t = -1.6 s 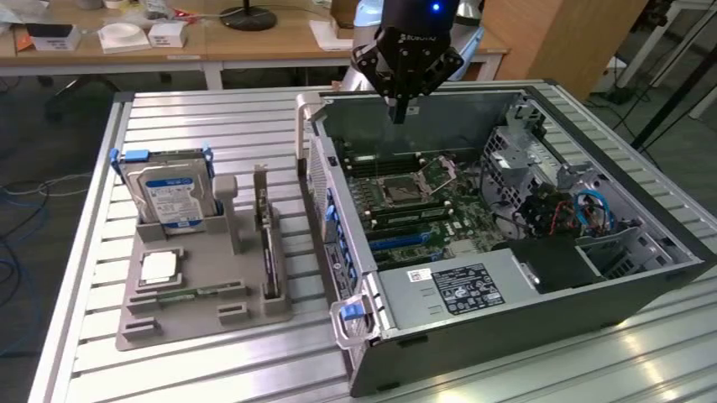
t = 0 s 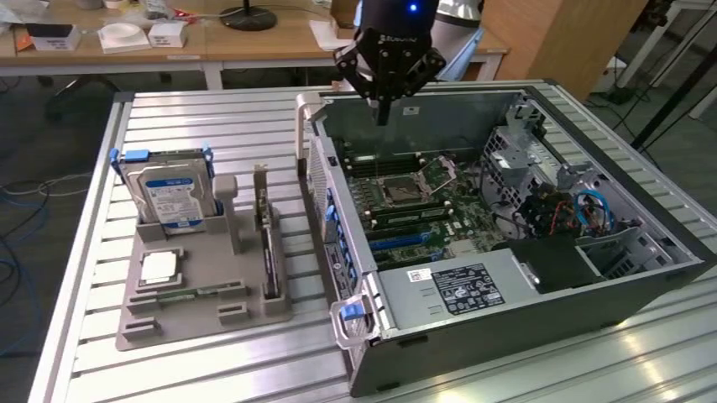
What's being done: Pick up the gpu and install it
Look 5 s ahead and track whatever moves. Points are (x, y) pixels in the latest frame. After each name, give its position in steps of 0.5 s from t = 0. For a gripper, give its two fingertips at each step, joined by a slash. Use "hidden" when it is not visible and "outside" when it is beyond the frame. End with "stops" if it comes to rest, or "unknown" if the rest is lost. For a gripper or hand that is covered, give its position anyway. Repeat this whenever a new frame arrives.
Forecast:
gripper: (379, 122)/(379, 122) (374, 123)/(373, 123) (368, 123)/(368, 123) (363, 124)/(363, 124) (358, 124)/(357, 124) (353, 125)/(352, 125) (348, 126)/(347, 126) (342, 126)/(341, 126) (336, 127)/(336, 127) (330, 128)/(330, 128) (324, 128)/(324, 128)

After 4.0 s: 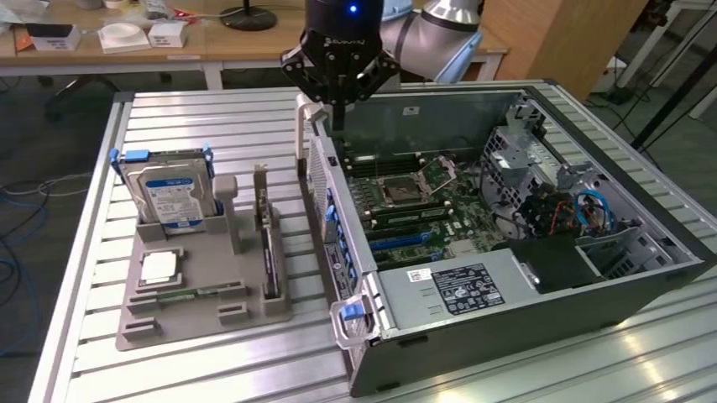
gripper: (336, 127)/(336, 127) (330, 128)/(330, 128) (324, 128)/(324, 128) (318, 129)/(317, 129) (311, 130)/(310, 130) (304, 131)/(304, 131) (300, 132)/(299, 132) (294, 134)/(294, 134) (289, 135)/(288, 135) (283, 137)/(282, 137) (277, 138)/(276, 138)

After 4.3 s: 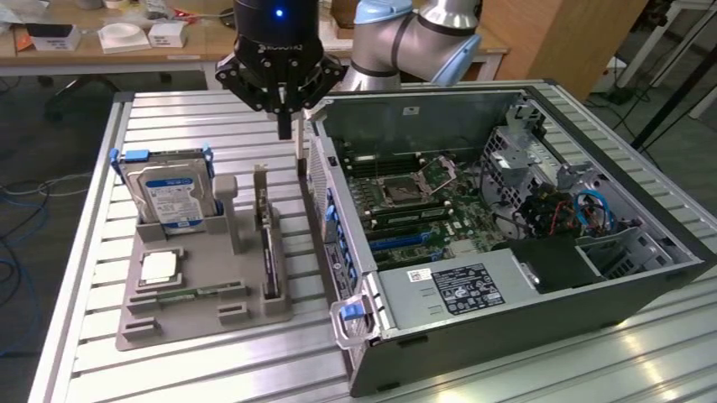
gripper: (285, 136)/(285, 136) (279, 138)/(279, 138) (274, 139)/(273, 139) (272, 139)/(271, 139) (271, 139)/(271, 139) (271, 139)/(271, 139) (277, 139)/(265, 140) (285, 138)/(257, 140) stops

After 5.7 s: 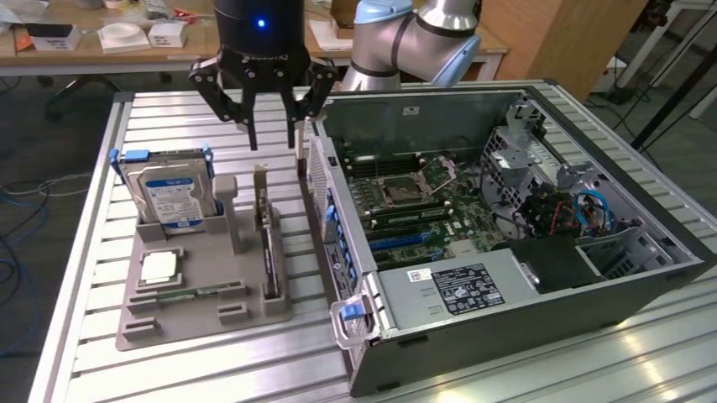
gripper: (289, 145)/(256, 147) (289, 148)/(256, 150) (290, 150)/(257, 152) (290, 152)/(257, 154) (291, 154)/(257, 156) (291, 155)/(257, 157) (291, 155)/(257, 157) (291, 157)/(257, 159) stops

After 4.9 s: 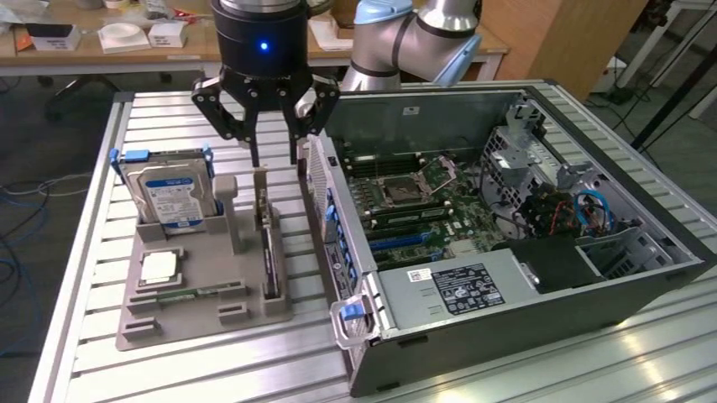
gripper: (291, 161)/(258, 163) (291, 163)/(258, 165) (291, 164)/(258, 166) (291, 166)/(258, 168) (291, 168)/(258, 170) (291, 169)/(259, 171) (291, 171)/(259, 173) (292, 175)/(259, 177) (292, 179)/(259, 181) stops

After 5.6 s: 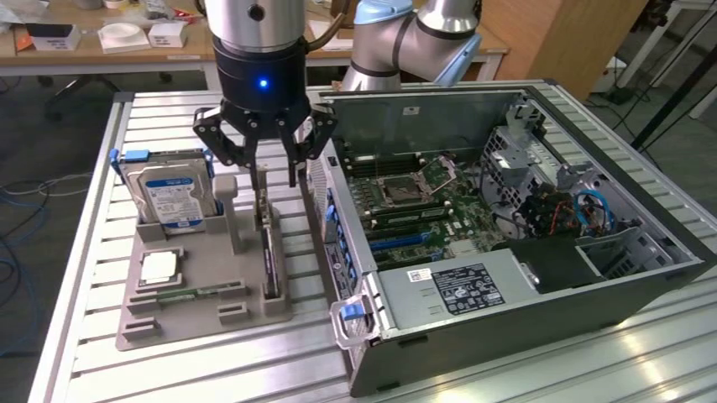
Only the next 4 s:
gripper: (290, 183)/(258, 186) (290, 185)/(258, 187) (290, 187)/(258, 189) (290, 189)/(258, 192) (290, 192)/(259, 194) (290, 194)/(259, 196) (291, 196)/(259, 199) (290, 199)/(259, 201) (288, 202)/(257, 205)

